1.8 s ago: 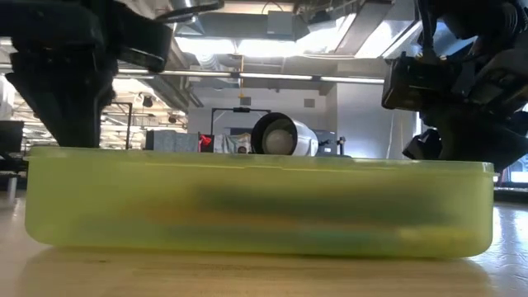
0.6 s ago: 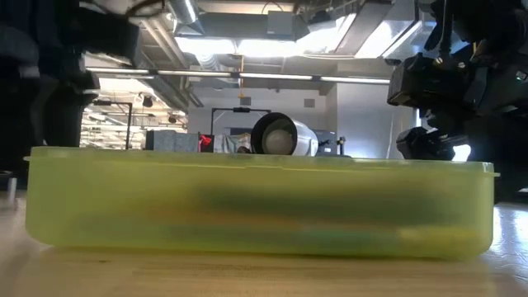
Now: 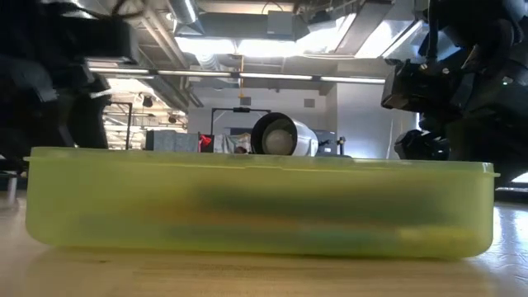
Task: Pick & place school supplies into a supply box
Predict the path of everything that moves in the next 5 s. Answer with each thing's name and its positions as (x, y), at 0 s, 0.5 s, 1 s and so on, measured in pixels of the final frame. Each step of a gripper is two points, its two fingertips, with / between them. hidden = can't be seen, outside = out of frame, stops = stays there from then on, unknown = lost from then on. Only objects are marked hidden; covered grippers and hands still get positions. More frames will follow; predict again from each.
translucent green supply box: (259, 203) (259, 203) (259, 203) (257, 203) (255, 203) (255, 203) (251, 205) (249, 208) (256, 209) (259, 206) (262, 202)
robot's left gripper: (108, 166)/(85, 190) (124, 156)/(99, 147) (144, 183)/(123, 185) (168, 201)/(151, 208) (169, 203)/(152, 210) (177, 199)/(161, 203) (180, 197)/(164, 200) (186, 190)/(167, 196) (192, 183)/(169, 194) (198, 175)/(170, 195) (222, 148)/(204, 173)
robot's right gripper: (424, 221)/(395, 211) (407, 199)/(389, 204) (374, 194)/(365, 189) (356, 213)/(349, 206) (356, 217)/(345, 209) (354, 212)/(340, 206) (359, 211)/(337, 204) (355, 207)/(331, 196) (351, 204)/(325, 187) (345, 196)/(317, 174) (332, 162)/(309, 144)

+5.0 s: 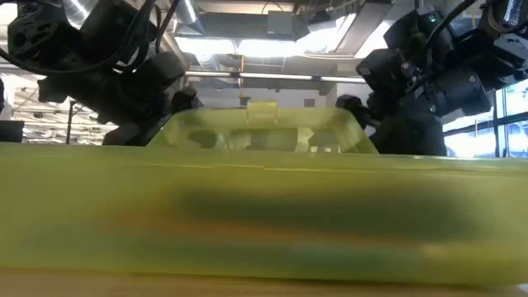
translucent green supply box: (262, 202) (263, 191) (264, 179) (264, 169) (264, 161) (263, 154) (262, 171) (262, 186) (262, 189) stops
robot's left gripper: (222, 148)/(204, 173) (230, 104)/(220, 122) (227, 80)/(214, 92) (237, 50)/(223, 56) (225, 30)/(192, 21) (198, 45)/(131, 26) (204, 101)/(107, 97) (209, 119)/(124, 103) (200, 137)/(117, 125) (195, 147)/(119, 121) (191, 150)/(104, 137)
robot's right gripper: (332, 162)/(309, 144) (331, 140)/(310, 126) (330, 105)/(311, 97) (348, 58)/(315, 58) (370, 40)/(318, 43) (393, 19)/(314, 37) (410, 67)/(319, 92) (435, 63)/(330, 100) (438, 111)/(334, 142) (423, 155)/(336, 163) (412, 158)/(332, 162)

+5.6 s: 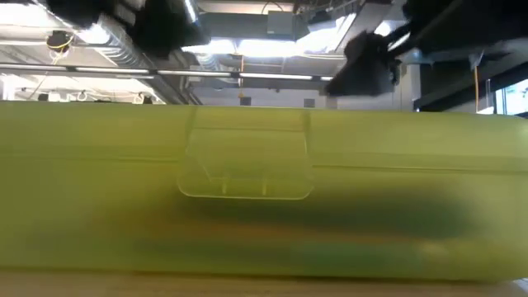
robot's left gripper: (208, 50)/outside outside (164, 16)/outside (159, 48)/(138, 10) (157, 70)/(142, 40) (155, 69)/(140, 41) (158, 74)/(150, 50) (155, 101)/(153, 81) (150, 116)/(150, 98) stops
robot's right gripper: (407, 55)/(328, 94) outside/(356, 29) outside/(373, 22) outside/(398, 48) (436, 19)/(402, 62) (438, 27)/(408, 65) (432, 34)/(407, 71) (427, 42)/(406, 77) (412, 64)/(404, 87) (411, 69)/(404, 83) (412, 69)/(404, 83)

